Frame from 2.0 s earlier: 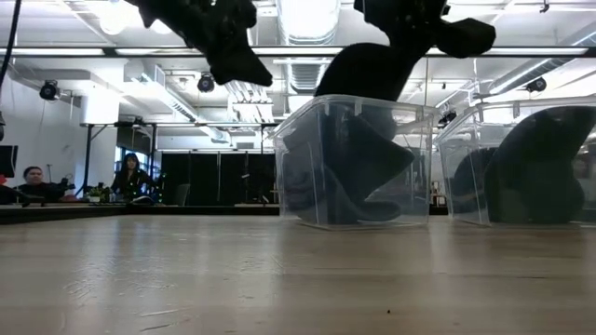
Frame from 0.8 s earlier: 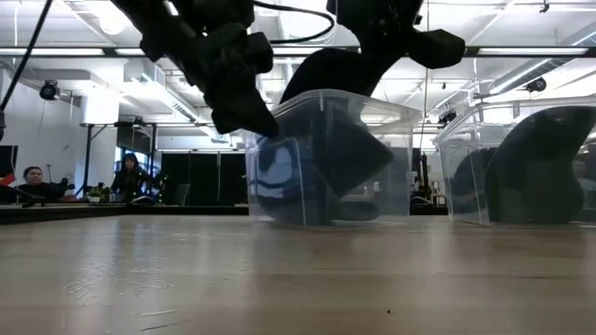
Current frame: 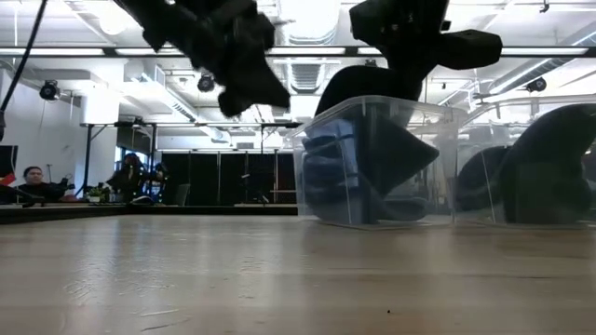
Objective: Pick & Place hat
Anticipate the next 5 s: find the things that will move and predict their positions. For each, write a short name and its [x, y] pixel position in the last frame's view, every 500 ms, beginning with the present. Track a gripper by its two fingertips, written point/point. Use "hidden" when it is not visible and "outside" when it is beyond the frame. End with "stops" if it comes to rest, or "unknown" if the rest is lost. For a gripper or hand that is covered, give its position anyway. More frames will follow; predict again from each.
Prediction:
dark baseball cap: [367, 114] [365, 109] [365, 114] [374, 115] [379, 114] [381, 112] [380, 111] [378, 111] [375, 112] [362, 119] [341, 131]
clear plastic bin: [374, 162] [375, 162] [375, 162] [375, 162] [375, 162] [375, 162] [375, 162] [375, 162] [375, 162] [368, 162] [356, 163]
stack of navy caps: [368, 169] [369, 168] [369, 168] [369, 168] [369, 168] [369, 168] [369, 168] [369, 168] [369, 168] [360, 170] [345, 173]
robot's left gripper: [289, 109]/[290, 103] [320, 55]/[321, 49] [360, 100]/[362, 94] [347, 71]/[348, 65] [365, 74]/[366, 68] [377, 106]/[378, 100] [344, 92]/[345, 89] [318, 88]/[319, 86] [294, 115]/[294, 114] [285, 86]/[285, 84] [283, 85]/[283, 84]
robot's right gripper: [400, 104]/[400, 103] [396, 95]/[395, 94] [408, 81]/[393, 72] [408, 78]/[398, 74] [412, 85]/[399, 81] [415, 36]/[410, 43] [417, 27]/[449, 36] [425, 48]/[458, 61] [433, 66]/[445, 69] [424, 52]/[425, 53] [400, 91]/[401, 91]

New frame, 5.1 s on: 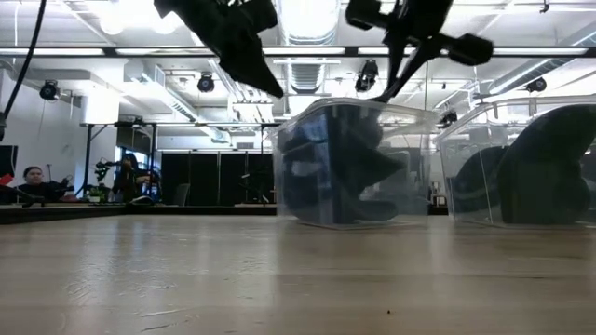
dark baseball cap: [337, 133] [332, 137] [329, 138] [328, 138] [328, 138] [328, 134] [327, 136] [326, 138] [322, 138] [304, 142] [283, 145]
clear plastic bin: [354, 163] [344, 160] [339, 159] [337, 159] [337, 159] [336, 158] [333, 157] [331, 156] [326, 157] [301, 160] [281, 163]
stack of navy caps: [342, 174] [329, 179] [324, 181] [322, 181] [322, 181] [320, 181] [317, 181] [315, 181] [312, 182] [300, 187] [282, 188]
robot's left gripper: [280, 94]/[280, 92] [289, 91]/[289, 89] [295, 103]/[295, 102] [290, 115]/[290, 114] [284, 123]/[284, 122] [283, 122]/[283, 122] [281, 91]/[281, 90] [242, 98]/[243, 95] [224, 132]/[226, 128] [242, 142]/[244, 140] [224, 146]/[226, 146]
robot's right gripper: [392, 96]/[392, 96] [384, 127]/[384, 127] [386, 130]/[387, 130] [380, 100]/[394, 104] [387, 81]/[399, 84] [375, 132]/[379, 133] [367, 115]/[375, 117] [382, 94]/[395, 96] [399, 123]/[408, 123] [378, 126]/[387, 127] [349, 127]/[357, 129]

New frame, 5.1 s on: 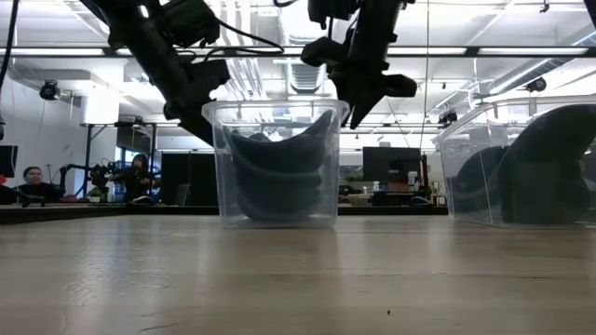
dark baseball cap: [279, 145] [277, 148] [277, 148] [277, 148] [277, 148] [277, 148] [276, 148] [275, 148] [274, 149] [272, 149] [266, 147]
clear plastic bin: [533, 160] [533, 160] [533, 160] [533, 160] [481, 165] [426, 164] [390, 163] stops
stack of navy caps: [278, 188] [276, 189] [276, 189] [276, 189] [276, 189] [276, 189] [274, 189] [273, 189] [272, 189] [270, 189] [264, 189]
stack of dark green caps: [533, 165] [533, 165] [533, 165] [533, 165] [473, 171] [418, 170] [385, 170] stops
robot's left gripper: [221, 146]/[223, 146] [215, 132]/[217, 133] [206, 98]/[209, 97] [205, 100]/[207, 99] [197, 111]/[199, 111] [179, 134]/[181, 134] [174, 151]/[176, 151] [185, 147]/[188, 146] [185, 152]/[187, 151] [185, 152]/[188, 150] [191, 148]/[194, 146]
robot's right gripper: [343, 126]/[351, 129] [358, 107]/[366, 109] [419, 105]/[434, 104] [439, 129]/[463, 123] [412, 140]/[416, 140] [357, 135]/[363, 136] [325, 129]/[333, 134] [346, 112]/[359, 118] [418, 132]/[430, 131] [424, 147]/[430, 146] [425, 143]/[433, 142]

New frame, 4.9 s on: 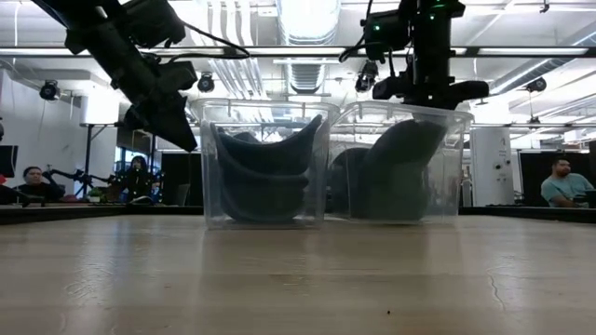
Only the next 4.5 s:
robot's left gripper: [191, 148]/[194, 146] [208, 150]/[211, 149] [208, 149]/[211, 148] [191, 113]/[194, 109] [177, 63]/[179, 55] outside [161, 10]/outside [150, 43]/[144, 33] [138, 105]/[133, 95] [125, 61]/[117, 51]
robot's right gripper: [427, 143]/[432, 143] [420, 139]/[435, 139] [419, 119]/[435, 121] [412, 104]/[425, 108] [406, 51]/[414, 58] outside [455, 24]/[449, 42] [465, 42]/[458, 59] [466, 68]/[459, 83] [468, 88]/[461, 103]

